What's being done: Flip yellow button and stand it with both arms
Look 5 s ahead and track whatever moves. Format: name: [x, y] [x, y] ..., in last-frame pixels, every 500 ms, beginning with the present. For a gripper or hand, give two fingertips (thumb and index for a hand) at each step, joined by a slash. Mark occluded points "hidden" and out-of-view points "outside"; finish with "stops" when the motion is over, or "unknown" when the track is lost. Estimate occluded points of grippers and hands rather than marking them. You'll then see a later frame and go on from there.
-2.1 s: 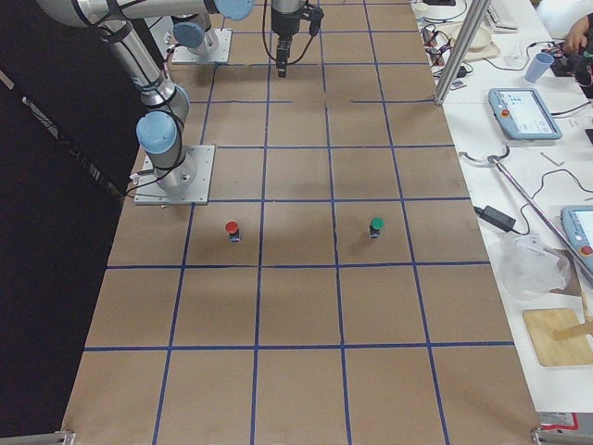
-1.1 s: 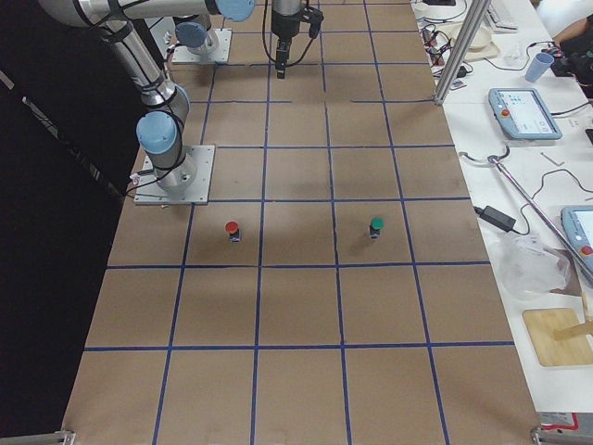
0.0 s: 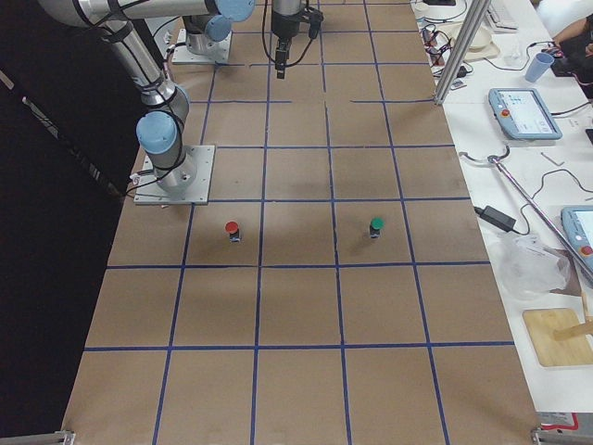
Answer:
robot's left gripper: outside outside outside/[294, 2] outside/[292, 5] outside/[290, 6] [297, 2]/[292, 6] [300, 0]/[296, 4] outside outside [306, 6]/[304, 2] [299, 3]/outside
robot's right gripper: [286, 60]/[281, 78] [286, 59]/[281, 77] [284, 59]/[280, 77] [284, 59]/[279, 77] [283, 60]/[279, 78] [284, 60]/[279, 78] [284, 59]/[279, 77] [285, 58]/[279, 77] [288, 45]/[275, 66] [300, 30]/[277, 47] [317, 19]/[290, 28]

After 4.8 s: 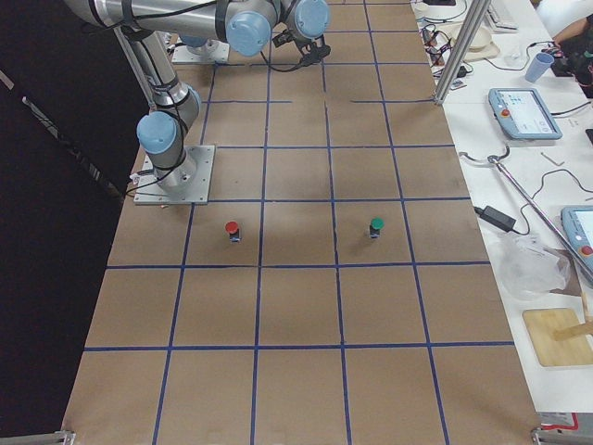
robot's left gripper: [302, 5]/outside outside outside outside outside stops
robot's right gripper: [311, 23]/[285, 35] [324, 15]/[295, 21] [322, 6]/[293, 9] [317, 2]/[288, 4] outside outside outside outside outside outside outside

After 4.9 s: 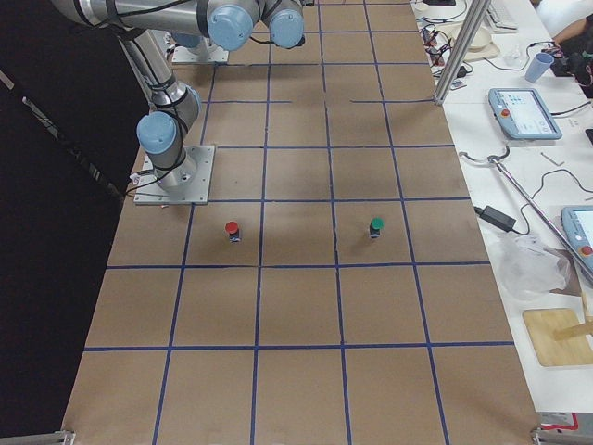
yellow push button: hidden hidden hidden hidden hidden hidden [280, 94] [289, 128] [299, 163] [309, 193] [315, 211]
robot's left gripper: outside outside outside outside [305, 8]/outside [324, 3]/[322, 6] outside/[323, 0] outside/[324, 2] stops
robot's right gripper: outside outside outside outside [304, 24]/[291, 27] [291, 62]/[283, 71] [286, 97]/[285, 108] [294, 131]/[301, 141] [298, 163]/[308, 169] [309, 191]/[321, 193] [310, 206]/[322, 205]

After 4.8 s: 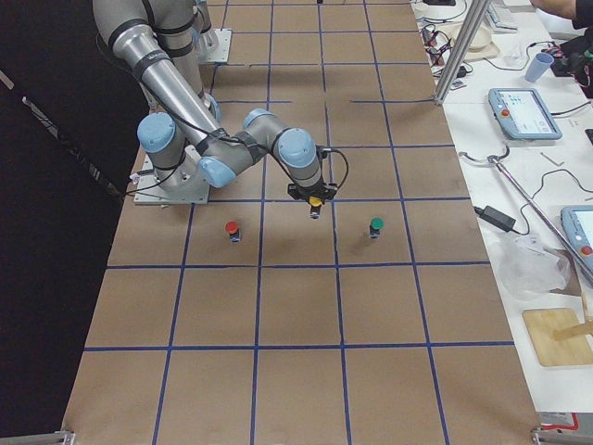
yellow push button: [315, 208] [314, 215] [313, 221] stops
human hand: outside outside outside outside outside outside outside outside outside [534, 14]/[527, 8] [524, 21]/[517, 17]
robot's right gripper: [310, 203]/[322, 203] [310, 211]/[323, 210] [307, 217]/[319, 216] [305, 219]/[317, 218] [300, 218]/[321, 217] [297, 214]/[323, 220] [288, 180]/[310, 196] [292, 142]/[298, 165] [300, 91]/[295, 113] [287, 58]/[282, 76] [292, 51]/[289, 70]

